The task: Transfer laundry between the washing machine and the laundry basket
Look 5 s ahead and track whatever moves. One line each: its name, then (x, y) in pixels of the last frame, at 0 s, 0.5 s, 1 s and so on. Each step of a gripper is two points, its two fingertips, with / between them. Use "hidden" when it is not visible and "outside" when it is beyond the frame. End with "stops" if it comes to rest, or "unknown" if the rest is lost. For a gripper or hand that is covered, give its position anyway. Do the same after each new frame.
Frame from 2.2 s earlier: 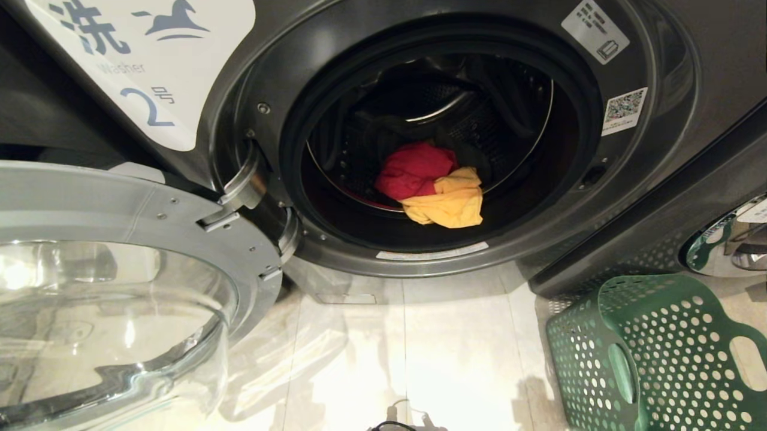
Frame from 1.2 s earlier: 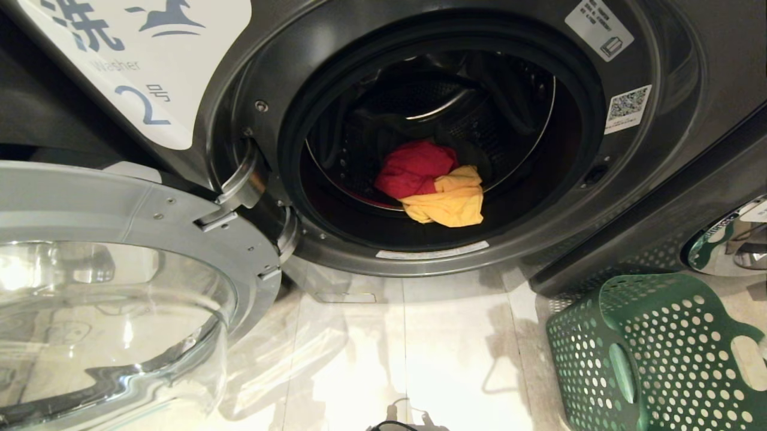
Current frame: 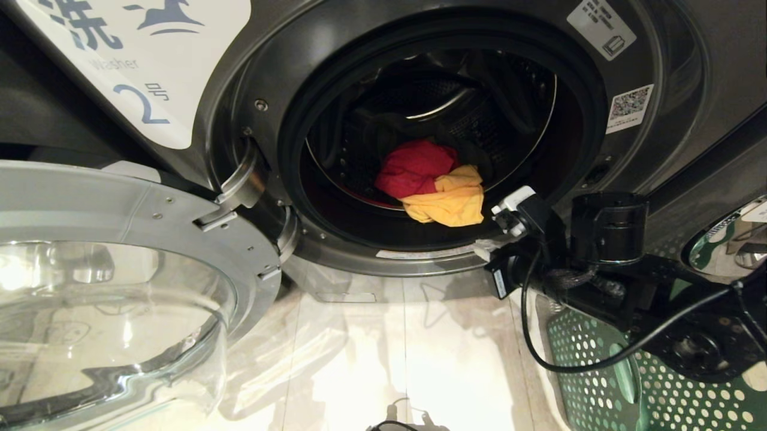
yellow garment: (446, 198) (446, 198) (446, 198) (445, 198) (443, 198) (442, 198) (443, 197) (443, 195) (438, 189) (435, 183) (455, 178)
robot's right gripper: (477, 245)/(480, 243) (436, 221)/(466, 207) (412, 203)/(452, 186) (394, 184)/(439, 168) (397, 192)/(441, 179) (406, 201)/(449, 189) (417, 204)/(446, 196) (429, 200)/(433, 199) (431, 174)/(434, 173) (421, 152)/(425, 151) (444, 131)/(449, 131)

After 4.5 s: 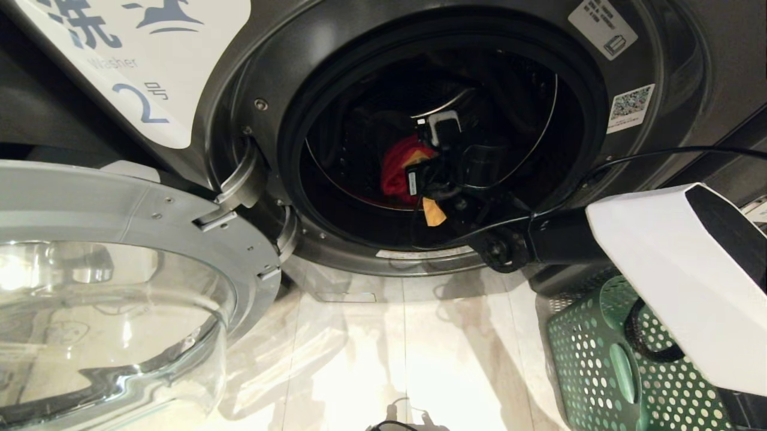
yellow garment: (434, 183) (453, 178) (478, 203) (515, 262) (596, 302) (675, 308) (679, 292) (694, 334) (681, 317) (686, 328) (693, 344)
red garment: (412, 166) (423, 162) (439, 184) (479, 244) (559, 280) (656, 263) (689, 257) (733, 323) (733, 311) (731, 319) (730, 330)
robot's right gripper: (421, 152)/(425, 152) (441, 133)/(446, 132) (478, 143)/(483, 142) (509, 222)/(515, 219) (634, 256)/(640, 252) outside outside outside stops

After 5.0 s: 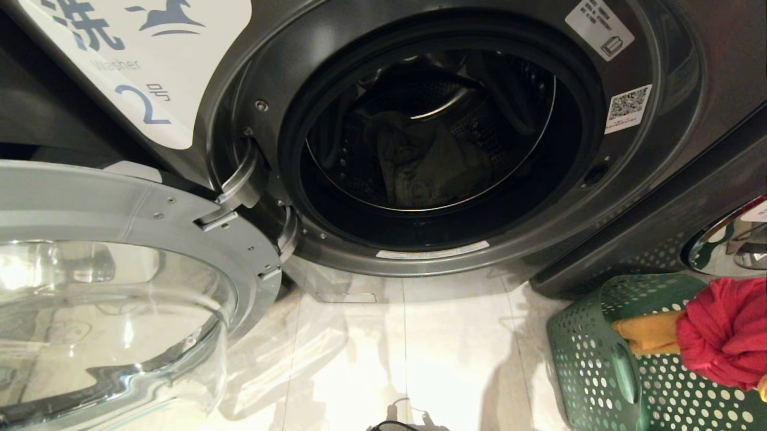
yellow garment: (693, 344) (708, 374) (680, 383) (634, 382) stops
red garment: (730, 330) (708, 348) (665, 358) (615, 363) stops
robot's right gripper: outside outside outside outside (740, 325)/(743, 324) (657, 317)/(660, 316) (569, 311)/(571, 310) (476, 243)/(478, 242) (432, 204)/(434, 204) (435, 175)/(437, 175) (442, 183)/(443, 183)

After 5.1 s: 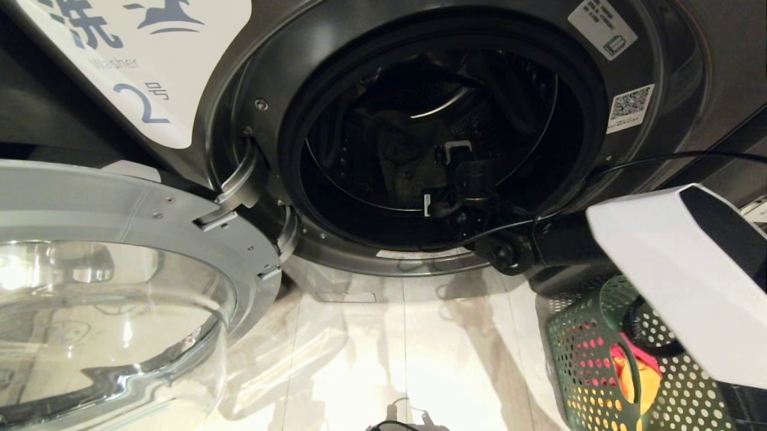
yellow garment: (634, 382) (634, 382) (634, 382) (634, 382) (633, 383) (630, 384) (600, 389) (589, 391) stops
red garment: (615, 363) (615, 363) (615, 363) (615, 363) (614, 362) (612, 362) (584, 359) (575, 359) stops
dark olive garment: (430, 159) (430, 159) (430, 159) (430, 159) (429, 159) (427, 159) (398, 160) (387, 161) stops
robot's right gripper: (442, 186)/(444, 186) (477, 223)/(479, 222) (551, 257)/(554, 256) (610, 270)/(613, 269) (627, 269)/(630, 269) (633, 283)/(636, 282) (641, 286)/(645, 285) (644, 286)/(647, 285) (623, 293)/(626, 291) (574, 309)/(576, 307) (545, 318)/(547, 315)

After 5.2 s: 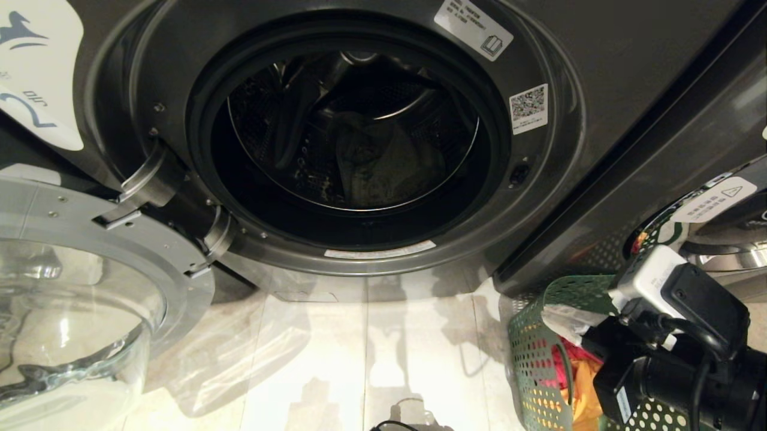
yellow garment: (587, 391) (627, 412) (657, 426) hidden hidden hidden hidden hidden hidden hidden hidden
red garment: (574, 362) (610, 393) (640, 419) (650, 426) (648, 422) (650, 419) (654, 415) (657, 412) stops
dark olive garment: (386, 162) (441, 162) (497, 166) (542, 178) (542, 178) (549, 168) (561, 147) (570, 132) (580, 117) stops
robot's right gripper: (546, 313)/(548, 311) (545, 319)/(547, 316) (546, 320)/(548, 318) (570, 323)/(572, 322) (580, 287)/(583, 286) (587, 272)/(589, 271) (599, 267)/(602, 267) (602, 257)/(605, 256) (594, 212)/(597, 211) (547, 187)/(550, 187) (556, 149)/(559, 149)

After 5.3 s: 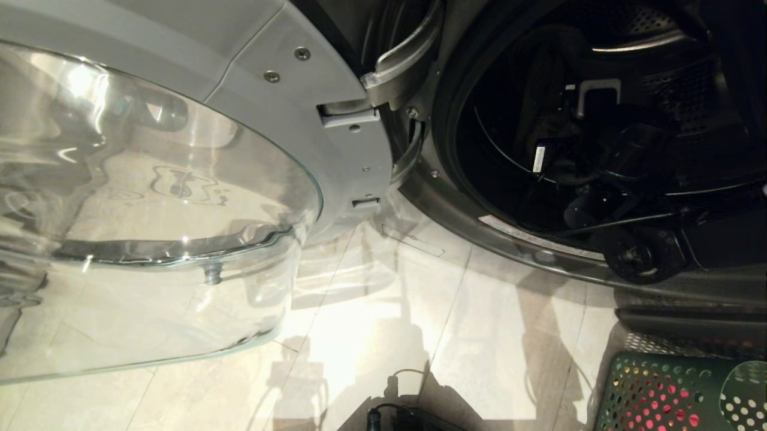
dark olive garment: (580, 117) (580, 117) (580, 117) (580, 117) (580, 117) (580, 117) (580, 117) (580, 117) (577, 116) (567, 111) (560, 108)
robot's right gripper: (567, 133)/(570, 133) (563, 110)/(566, 111) (570, 112)/(572, 112) (567, 124)/(591, 126) (563, 129)/(609, 134) (562, 119)/(617, 127) (553, 118)/(609, 127) (565, 120)/(623, 130) (560, 116)/(618, 126) (526, 105)/(585, 116) (515, 118)/(572, 128)

